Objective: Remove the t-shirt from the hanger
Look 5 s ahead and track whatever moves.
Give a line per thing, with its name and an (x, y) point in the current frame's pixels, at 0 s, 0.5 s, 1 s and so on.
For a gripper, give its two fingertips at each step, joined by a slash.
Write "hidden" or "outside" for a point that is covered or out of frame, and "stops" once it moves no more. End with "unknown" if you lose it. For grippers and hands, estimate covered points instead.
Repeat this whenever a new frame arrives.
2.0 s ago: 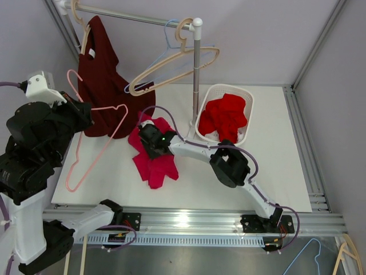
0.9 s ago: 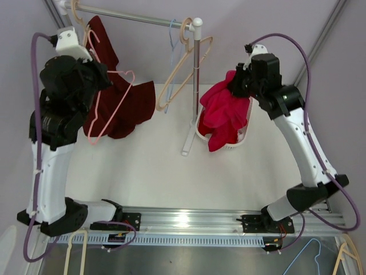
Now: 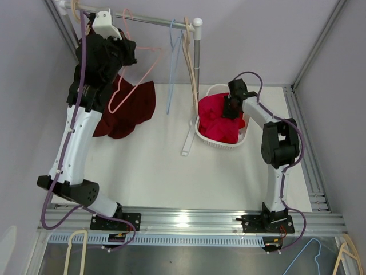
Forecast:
pink wire hanger: (133, 65) (137, 58) (142, 57) (150, 58) (157, 58) (162, 63) (157, 59) (157, 63) (159, 65) (162, 65) (166, 64)
beige plastic hanger: (85, 41) (85, 41) (85, 41) (85, 41) (85, 41) (85, 41) (85, 41) (85, 41) (85, 41) (91, 41) (94, 39)
robot's left gripper: (134, 43)/(134, 43) (139, 36)/(139, 36) (144, 35)/(144, 35) (156, 40)/(156, 40) (155, 41)/(164, 42) (136, 34)/(158, 36) (76, 44)/(100, 36) (75, 41)/(95, 33) (79, 41)/(88, 37) (89, 33)/(89, 33) (91, 30)/(91, 30)
robot's right gripper: (224, 120)/(225, 120) (225, 117)/(235, 119) (233, 110)/(249, 112) (236, 102)/(255, 106) (234, 101)/(253, 105) (232, 104)/(251, 108) (230, 103)/(249, 107) (228, 90)/(247, 94) (225, 87)/(244, 91) (225, 86)/(244, 90) (224, 90)/(242, 93)

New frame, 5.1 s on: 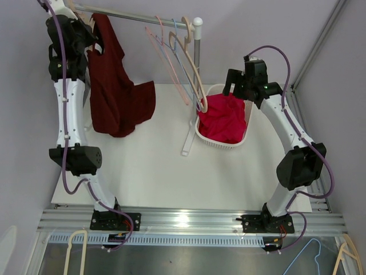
dark red t-shirt: (117, 87) (118, 87) (128, 111) (138, 137) (138, 139) (143, 141) (147, 149) (146, 148) (153, 144) stops
pink wire hanger: (166, 63) (164, 65) (161, 65) (162, 65) (159, 64) (158, 64) (158, 63) (160, 65) (158, 64) (158, 62) (159, 61)
beige plastic hanger: (94, 39) (98, 41) hidden hidden hidden hidden (129, 104) (134, 111) (98, 151) (88, 150) (89, 128)
robot's left gripper: (90, 28)/(90, 28) (93, 30)/(93, 30) (105, 62)/(105, 62) (107, 80)/(107, 80) (108, 81)/(108, 81) (111, 81)/(111, 81) (113, 76)/(113, 76) (129, 89)/(129, 89) (90, 132)/(90, 132) (80, 132)/(80, 132) (83, 110)/(83, 110)
robot's right gripper: (224, 92)/(242, 95) (224, 98)/(243, 101) (197, 122)/(215, 115) (150, 164)/(161, 145) (129, 144)/(130, 142) (143, 147)/(143, 147) (159, 165)/(159, 165) (153, 165)/(153, 164) (147, 151)/(147, 151) (139, 160)/(154, 149) (149, 159)/(151, 157)

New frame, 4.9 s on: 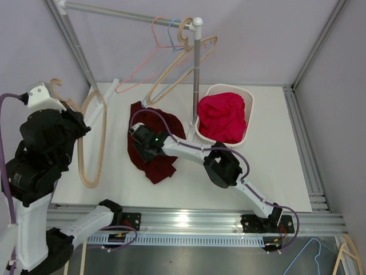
dark red t-shirt: (154, 142) (163, 170) (202, 137) (216, 116) (228, 98) (224, 105) (223, 108) stops
pink wire hanger: (159, 61) (160, 61) (162, 63) (160, 63) (159, 64) (161, 64) (161, 64) (165, 64) stops
beige plastic hanger: (88, 131) (102, 106) (112, 82) (114, 71) (116, 61) (125, 52) (128, 44) (132, 48) (133, 49) (134, 53) (133, 54)
robot's left gripper: (81, 113)/(81, 113) (96, 90)/(96, 90) (106, 66)/(106, 66) (104, 54)/(104, 54) (116, 47)/(116, 47) (125, 38)/(125, 38) (128, 29)/(128, 29) (132, 36)/(132, 36) (134, 37)/(134, 37) (129, 38)/(133, 38) (95, 58)/(120, 54)
robot's right gripper: (146, 159)/(153, 154) (172, 180)/(173, 179) (216, 101)/(217, 101) (238, 62)/(239, 62) (243, 72)/(244, 72) (224, 114)/(225, 115) (222, 112)/(226, 114) (225, 106)/(238, 110) (231, 97)/(247, 101) (231, 98)/(248, 102) (233, 91)/(253, 96)

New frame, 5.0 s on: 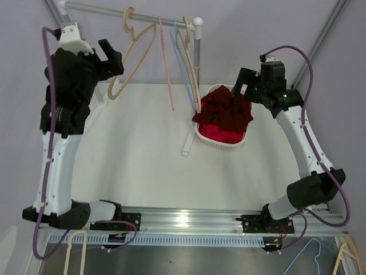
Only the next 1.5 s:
robot's left gripper: (95, 58)/(120, 54) (110, 111)/(131, 108) (110, 138)/(130, 136) (115, 143)/(135, 142)
robot's right gripper: (233, 91)/(253, 96) (231, 117)/(251, 120) (231, 137)/(251, 137) (233, 137)/(253, 136)

